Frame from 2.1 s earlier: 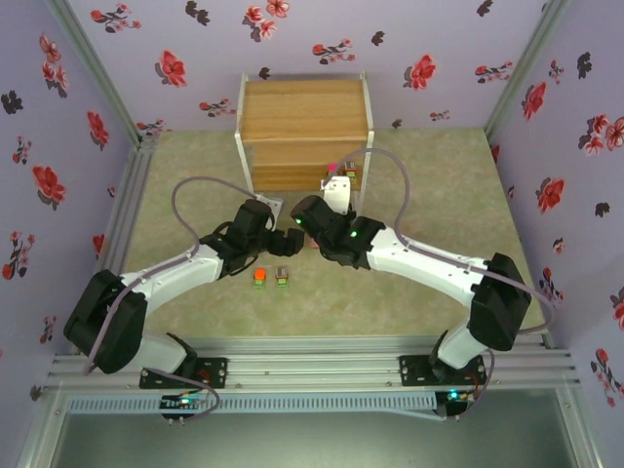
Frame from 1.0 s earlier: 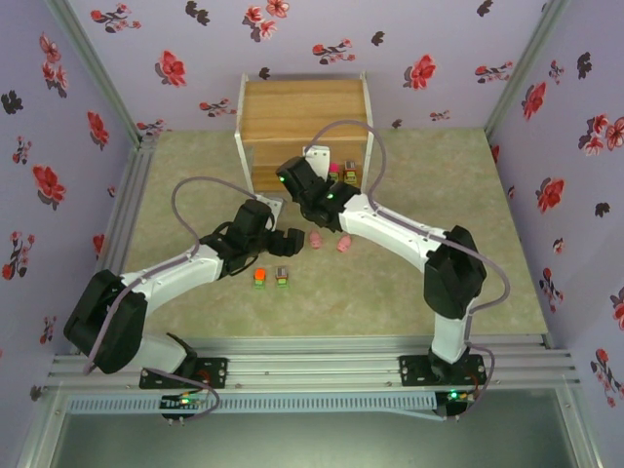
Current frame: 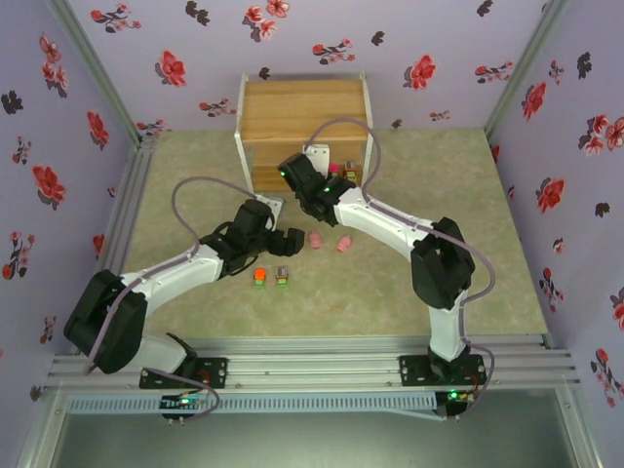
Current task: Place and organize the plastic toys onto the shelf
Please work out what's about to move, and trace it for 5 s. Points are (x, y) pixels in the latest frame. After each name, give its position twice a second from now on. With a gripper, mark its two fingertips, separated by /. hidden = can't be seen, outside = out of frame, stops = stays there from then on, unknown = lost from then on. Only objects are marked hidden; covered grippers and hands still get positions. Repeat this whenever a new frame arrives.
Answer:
robot's left gripper: (272, 228)/(300, 235) (272, 228)/(300, 235) (272, 228)/(300, 235) (272, 228)/(300, 235) (272, 228)/(300, 235) (274, 229)/(302, 237) (275, 236)/(305, 247) (247, 260)/(280, 264) (234, 276)/(266, 275) (234, 285)/(264, 285) (239, 290)/(262, 289)
robot's right gripper: (318, 178)/(318, 178) (318, 178)/(319, 178) (317, 178)/(320, 178) (317, 179)/(320, 179) (315, 178)/(319, 178) (324, 194)/(329, 194) (350, 225)/(359, 224) (346, 245)/(356, 242) (338, 254)/(351, 250) (328, 260)/(341, 255) (330, 254)/(344, 250)

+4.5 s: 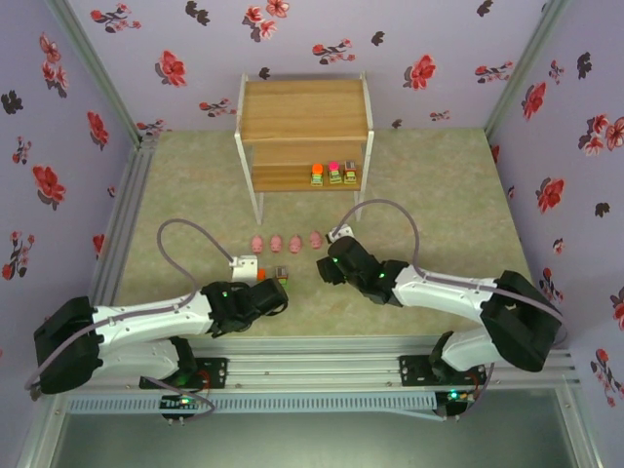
robot's left gripper: (234, 285)/(264, 285) (239, 290)/(262, 289) (247, 290)/(269, 290) (248, 288)/(268, 288) (243, 282)/(262, 281) (246, 276)/(264, 277) (251, 275)/(264, 276) (254, 276)/(263, 277) (249, 276)/(258, 277) (256, 257)/(266, 257) (280, 231)/(290, 232)
robot's right gripper: (328, 259)/(341, 254) (330, 254)/(344, 250) (331, 254)/(344, 250) (331, 254)/(344, 250) (331, 254)/(344, 250) (331, 255)/(344, 250) (331, 254)/(345, 250) (331, 254)/(345, 250) (332, 254)/(345, 250) (334, 250)/(348, 246) (341, 246)/(355, 243)

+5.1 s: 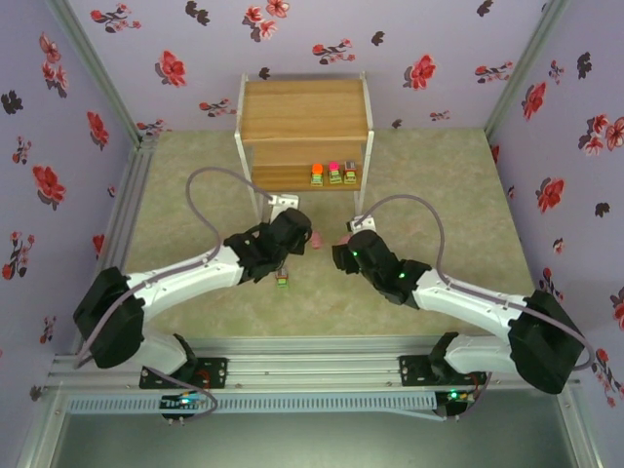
robot's left gripper: (285, 224)/(296, 225) (294, 197)/(305, 198) (290, 187)/(301, 187) (293, 184)/(305, 185) (291, 182)/(302, 182) (292, 179)/(303, 180) (291, 180)/(304, 180) (290, 179)/(305, 180) stops

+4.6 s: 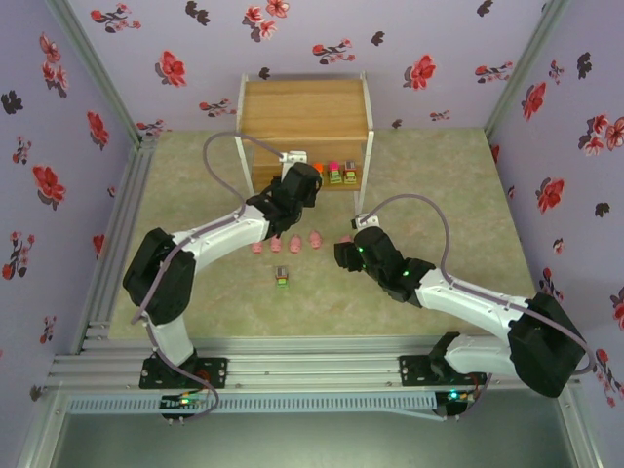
robot's left gripper: (287, 179)/(306, 180) (285, 177)/(305, 178) (285, 179)/(305, 180) (285, 194)/(306, 196) (273, 227)/(297, 229) (276, 257)/(302, 258) (276, 282)/(305, 279) (261, 286)/(290, 282) (274, 280)/(302, 279) (277, 278)/(301, 277) (274, 281)/(294, 279)
robot's right gripper: (344, 244)/(358, 241) (344, 244)/(358, 242) (344, 245)/(358, 242) (344, 245)/(358, 242) (344, 244)/(358, 241) (342, 243)/(360, 240) (340, 243)/(363, 239) (337, 243)/(368, 238) (339, 241)/(373, 237) stops

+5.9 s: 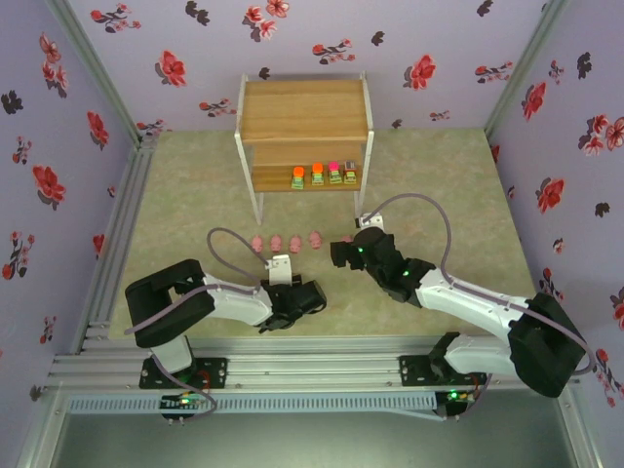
robot's left gripper: (274, 279)/(292, 277) (275, 278)/(289, 276) (277, 277)/(287, 275) (279, 276)/(289, 275) (283, 270)/(293, 269) (283, 265)/(294, 265) (285, 261)/(296, 261) (278, 238)/(289, 237) (275, 214)/(285, 214) (268, 191)/(279, 191) (270, 184)/(280, 184)
robot's right gripper: (340, 243)/(373, 239) (340, 243)/(374, 239) (340, 243)/(373, 239) (340, 243)/(373, 239) (340, 242)/(374, 238) (337, 221)/(372, 219) (338, 229)/(373, 226) (344, 228)/(379, 226) (344, 226)/(379, 225) stops

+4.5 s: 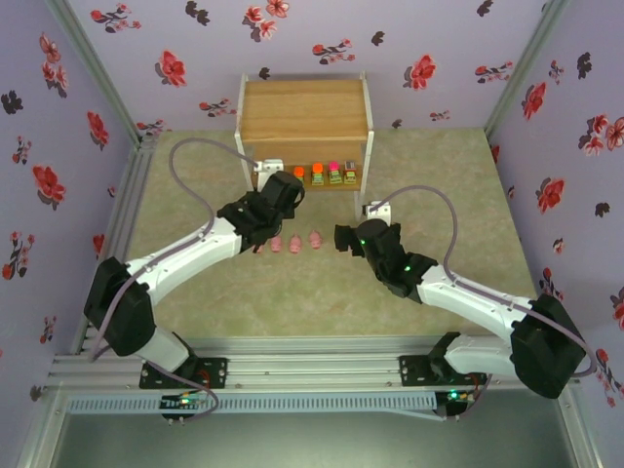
robot's left gripper: (268, 191)/(279, 191) (270, 184)/(280, 184) (272, 181)/(282, 180) (272, 181)/(282, 181) (272, 175)/(282, 174) (272, 176)/(283, 175) (271, 175)/(284, 175) (270, 175)/(284, 174) (269, 174)/(284, 173) (270, 181)/(286, 180) (273, 194)/(291, 194)

